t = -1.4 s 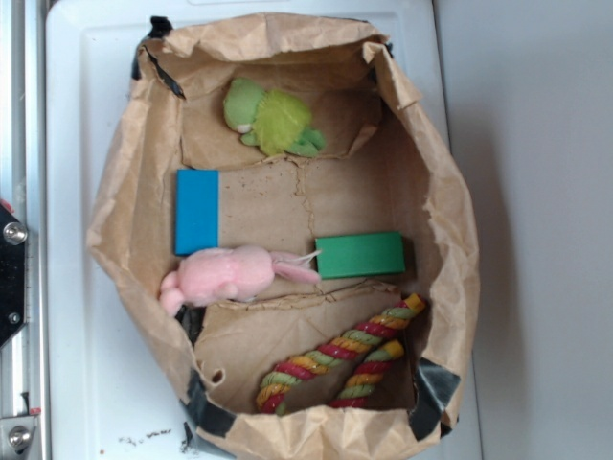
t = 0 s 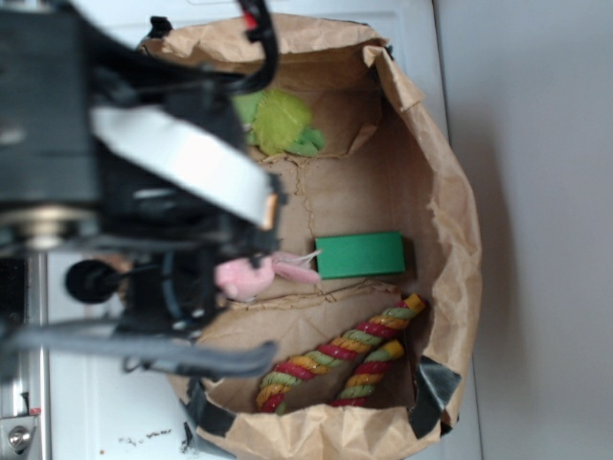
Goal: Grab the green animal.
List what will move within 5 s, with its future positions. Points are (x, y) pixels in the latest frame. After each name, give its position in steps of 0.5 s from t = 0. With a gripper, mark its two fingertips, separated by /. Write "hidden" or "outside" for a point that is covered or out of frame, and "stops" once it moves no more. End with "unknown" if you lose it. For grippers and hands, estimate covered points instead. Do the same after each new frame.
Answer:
black robot gripper: (213, 292)/(225, 144) (215, 279)/(251, 132) (170, 270)/(209, 123) (170, 270)/(209, 123) (179, 270)/(218, 123) (212, 262)/(248, 120) (252, 247)/(281, 117) (273, 231)/(302, 106) (278, 201)/(302, 84) (291, 186)/(311, 75) (302, 180)/(324, 77)

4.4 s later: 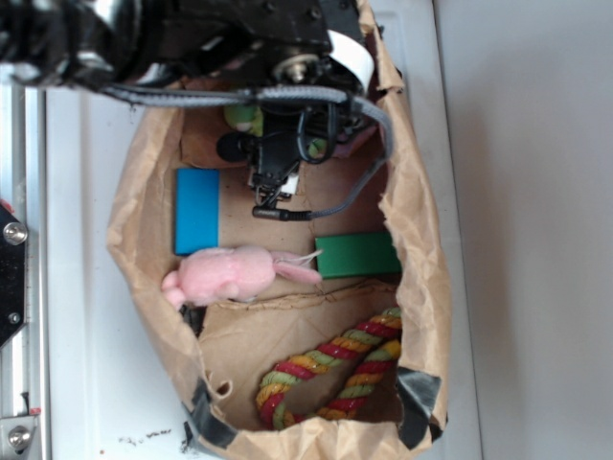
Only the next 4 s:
green plush animal: (273, 119) (273, 119) (273, 119) (269, 126) (265, 132) (258, 130) (220, 133) (237, 153) (253, 172)
black robot gripper: (288, 187)/(308, 75) (299, 181)/(321, 76) (295, 185)/(317, 83) (284, 175)/(301, 100) (272, 165)/(285, 117) (267, 161)/(278, 114) (237, 169)/(239, 110) (258, 187)/(253, 127) (280, 206)/(268, 144)

